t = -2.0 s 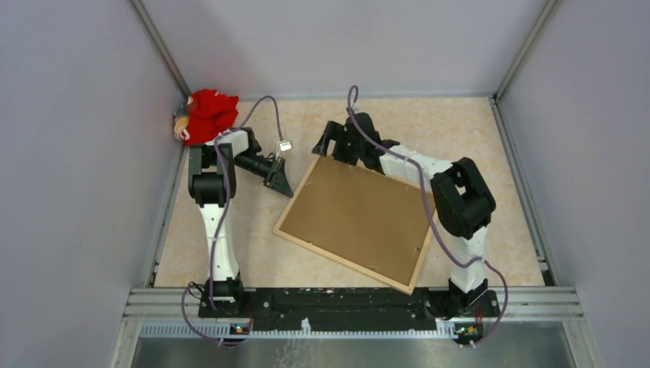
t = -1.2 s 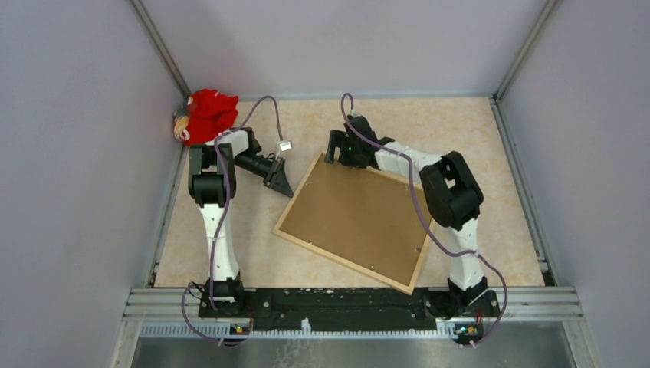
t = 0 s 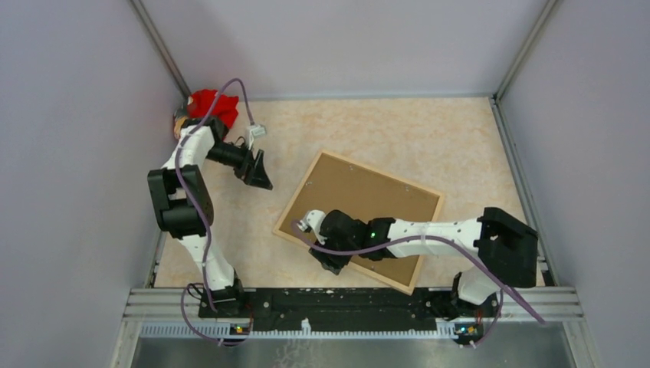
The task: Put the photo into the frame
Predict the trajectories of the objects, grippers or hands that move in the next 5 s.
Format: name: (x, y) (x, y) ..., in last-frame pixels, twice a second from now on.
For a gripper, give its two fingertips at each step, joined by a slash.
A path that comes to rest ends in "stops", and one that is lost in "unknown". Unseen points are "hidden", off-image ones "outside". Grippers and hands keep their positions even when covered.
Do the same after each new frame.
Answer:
wooden picture frame with photo: (362, 218) (362, 218) (362, 218) (362, 218) (362, 217) (360, 210) (351, 206) (352, 203) (354, 200) (356, 201) (364, 201)
robot's left gripper: (263, 178)/(272, 187) (252, 172)/(264, 184) (254, 176)/(263, 200) (260, 193)/(263, 220) (266, 200)/(267, 228) (273, 211)/(269, 241) (279, 195)/(274, 219) (280, 192)/(277, 202) (278, 184)/(276, 195) stops
robot's right gripper: (324, 265)/(332, 251) (332, 263)/(337, 255) (335, 256)/(336, 255) (335, 259)/(341, 248) (337, 259)/(340, 253) (333, 245)/(334, 244) (317, 233)/(318, 232) (316, 229)/(323, 219) (321, 231)/(333, 200) (329, 240)/(335, 212) (345, 225)/(349, 212)

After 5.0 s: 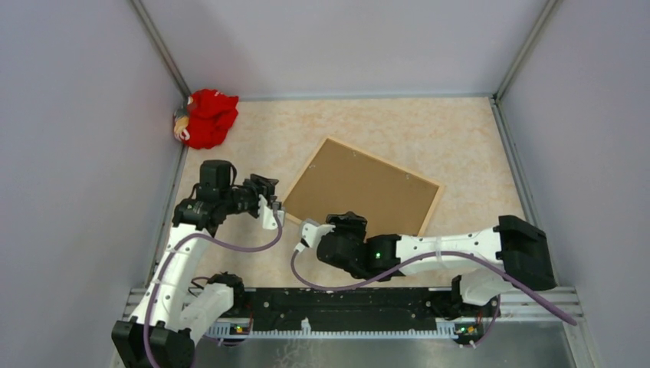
wooden picture frame with photo: (364, 201) (364, 201) (364, 201) (364, 201) (361, 197) (358, 193) (356, 190) (354, 188) (352, 181) (349, 154) (383, 121)
robot's left gripper: (278, 181)/(277, 197) (285, 207)/(277, 234) (288, 206)/(277, 230) (293, 208)/(283, 229) (295, 207)/(287, 223) (292, 202)/(290, 208) (293, 190)/(292, 196) (292, 192)/(291, 199) (290, 165)/(290, 195) (245, 106)/(262, 136) (251, 120)/(267, 142)
robot's right gripper: (345, 225)/(349, 211) (341, 238)/(349, 224) (337, 249)/(341, 240) (339, 240)/(340, 239) (332, 231)/(332, 231) (322, 235)/(337, 210) (327, 231)/(341, 200) (344, 220)/(349, 202) (344, 206)/(346, 201) (331, 151)/(336, 146) (376, 98)/(381, 97)

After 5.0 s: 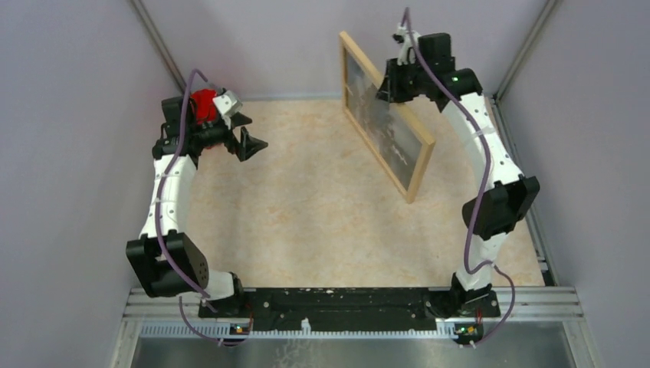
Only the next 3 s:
wooden picture frame with photo: (383, 121) (403, 128) (363, 179) (356, 186) (356, 193) stops
robot's left gripper: (252, 121)/(267, 142) (257, 134)/(270, 152) (263, 144)/(273, 161) (265, 157)/(275, 173) (264, 161)/(275, 176) (262, 171)/(276, 181) (257, 175)/(275, 182)
robot's right gripper: (377, 97)/(382, 96) (420, 96)/(424, 98) (400, 177)/(402, 180) (390, 184)/(399, 194) (399, 187)/(423, 195) (432, 167)/(459, 176) (451, 175)/(479, 186)

